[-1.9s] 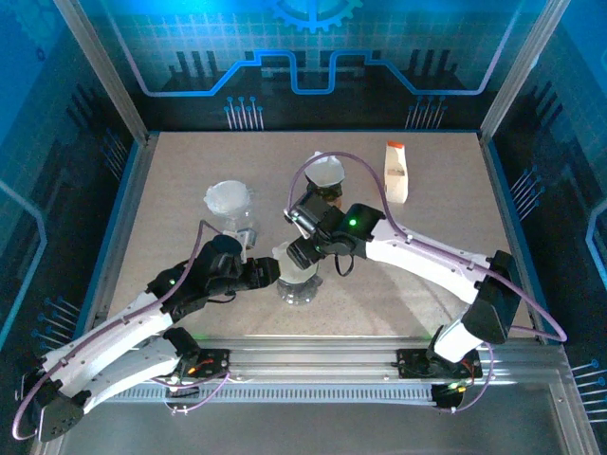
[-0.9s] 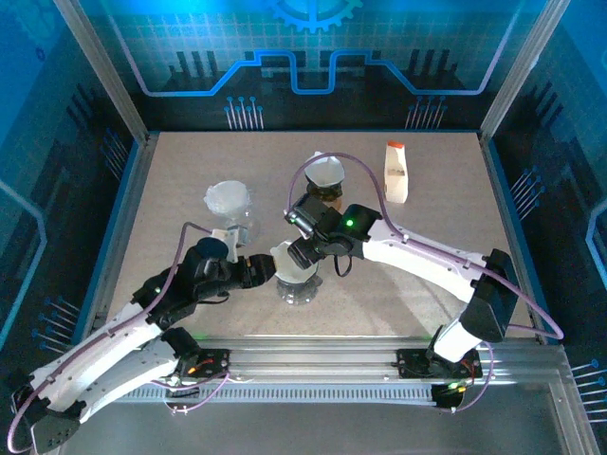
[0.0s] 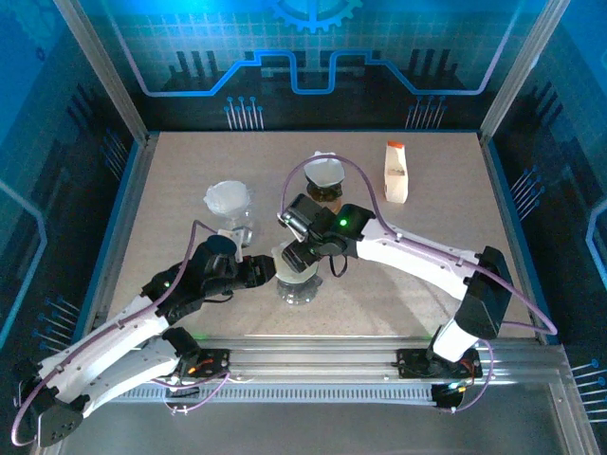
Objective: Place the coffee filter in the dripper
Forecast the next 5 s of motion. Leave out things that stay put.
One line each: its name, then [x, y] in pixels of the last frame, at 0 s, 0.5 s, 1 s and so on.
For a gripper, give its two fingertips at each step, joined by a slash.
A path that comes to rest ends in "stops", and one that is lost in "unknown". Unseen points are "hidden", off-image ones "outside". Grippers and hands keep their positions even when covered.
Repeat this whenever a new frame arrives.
robot's right gripper: [294, 258]/[315, 239] [296, 257]/[317, 239] [308, 252]/[330, 235] [299, 267]/[320, 249] [298, 270]/[318, 251] [298, 271]/[317, 252] [299, 269]/[318, 250] [298, 267]/[318, 248] [307, 256]/[329, 238] [307, 252]/[330, 234] [313, 262]/[336, 243]

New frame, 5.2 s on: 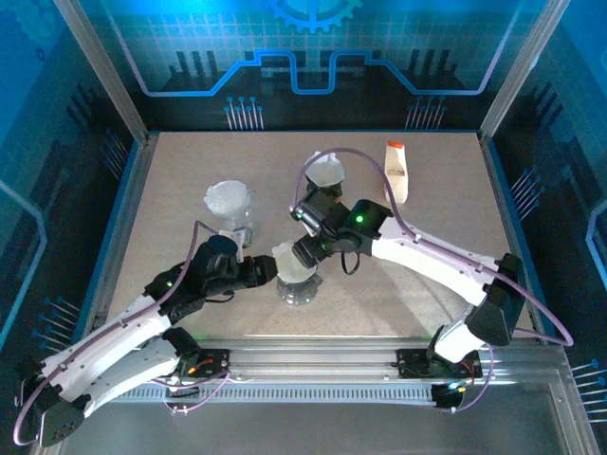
white paper coffee filter: [294, 262] [294, 261] [294, 261] [294, 261] [294, 261] [294, 261] [294, 261] [301, 257] [313, 251] [318, 249] [321, 247]
grey dripper on glass carafe: [297, 277] [297, 277] [297, 277] [297, 277] [297, 277] [297, 277] [297, 277] [303, 274] [314, 268] [319, 266] [322, 264]
robot's left gripper: [264, 267]/[276, 265] [264, 267]/[276, 265] [262, 267]/[278, 264] [262, 260]/[279, 257] [237, 258]/[251, 254] [257, 295]/[262, 293] [276, 291]/[276, 291] [281, 290]/[282, 290] [294, 283]/[294, 283] [300, 276]/[300, 275] [275, 275]/[282, 270]
robot's right gripper: [305, 252]/[328, 234] [299, 247]/[322, 229] [308, 243]/[332, 225] [319, 243]/[345, 226] [346, 256]/[371, 243] [341, 293]/[357, 285] [332, 295]/[343, 290] [332, 298]/[341, 294] [331, 292]/[338, 290] [339, 288]/[346, 287] [354, 279]/[368, 277]

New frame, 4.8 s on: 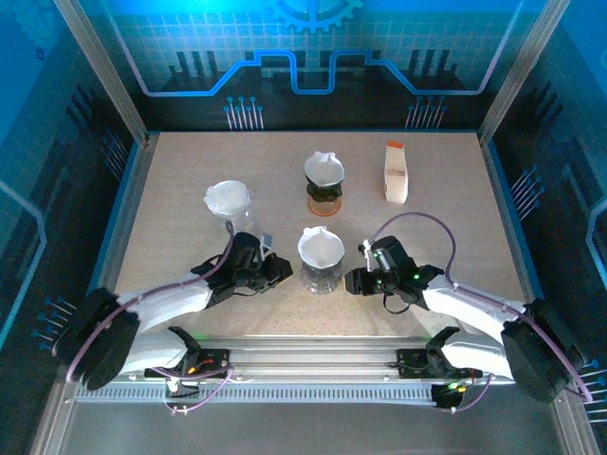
clear dripper with filter on glass carafe: [233, 212] [233, 212] [233, 212] [234, 212] [236, 212] [238, 211] [244, 212] [257, 215] [274, 218] stops
robot's left gripper: [291, 274]/[293, 272] [244, 269]/[257, 262] [202, 243]/[206, 237] [203, 229]/[203, 229] [213, 216]/[213, 216] [223, 211]/[223, 211] [232, 212]/[232, 212] [255, 215]/[255, 215] [260, 226]/[260, 226] [217, 217]/[230, 200] [181, 211]/[211, 197]
robot's right gripper: [347, 281]/[357, 279] [358, 273]/[374, 271] [360, 269]/[377, 267] [360, 262]/[377, 260] [362, 259]/[379, 257] [363, 258]/[380, 256] [364, 258]/[380, 256] [364, 258]/[380, 256] [364, 258]/[381, 256] [371, 248]/[403, 246] [379, 236]/[413, 237]

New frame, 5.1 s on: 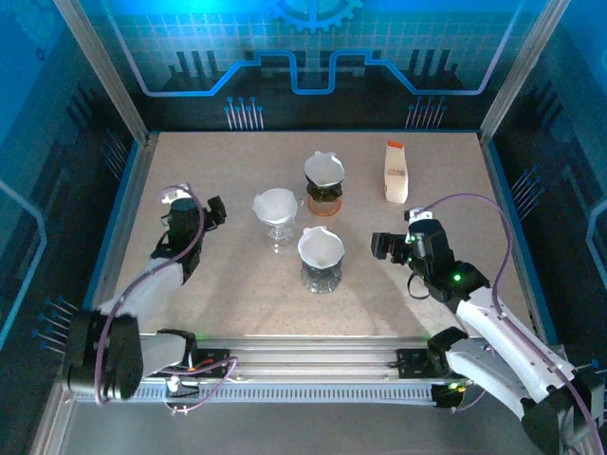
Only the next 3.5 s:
robot's left gripper: [180, 213]/[212, 201] [181, 218]/[213, 210] [186, 222]/[217, 217] [186, 220]/[217, 214] stops
robot's right gripper: [379, 236]/[413, 237] [386, 234]/[420, 237] [387, 236]/[422, 239] [405, 213]/[440, 217] [402, 217]/[435, 217] [400, 213]/[432, 212] stops

